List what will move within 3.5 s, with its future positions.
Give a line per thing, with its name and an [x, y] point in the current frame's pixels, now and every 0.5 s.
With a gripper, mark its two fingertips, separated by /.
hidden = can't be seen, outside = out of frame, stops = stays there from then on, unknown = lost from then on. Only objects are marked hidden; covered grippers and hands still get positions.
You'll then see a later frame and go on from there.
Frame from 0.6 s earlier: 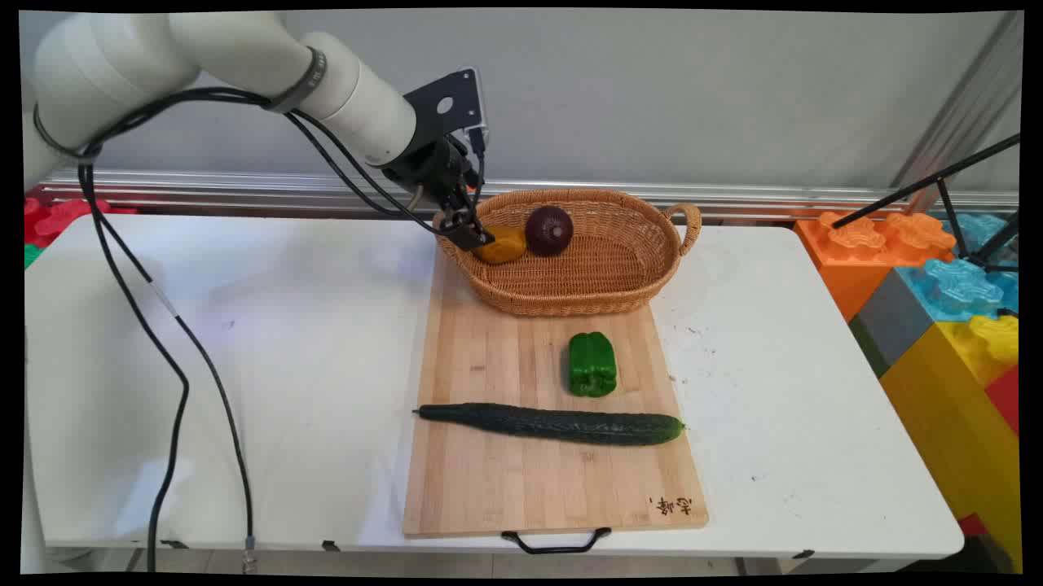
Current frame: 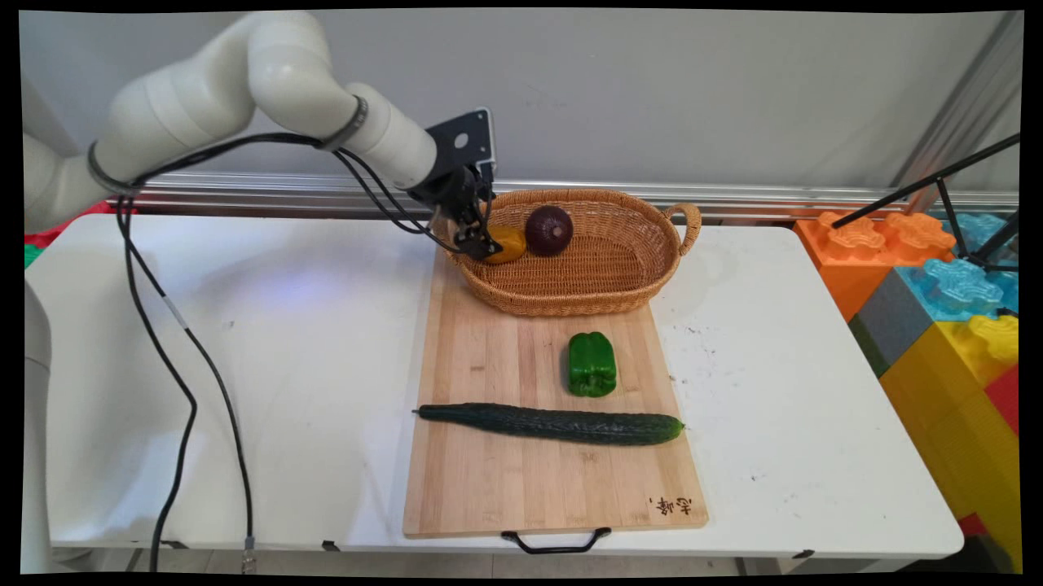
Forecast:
yellow-brown potato: [499, 244] [499, 244] [500, 244] [508, 229] [517, 211] [512, 242] [503, 289] [493, 337]
black robot gripper: [491, 259]/[489, 216] [497, 260]/[494, 223] [504, 260]/[500, 230] [512, 247]/[508, 216] [519, 231]/[517, 198] [513, 261]/[513, 228] [502, 308]/[504, 276] [491, 355]/[496, 323]

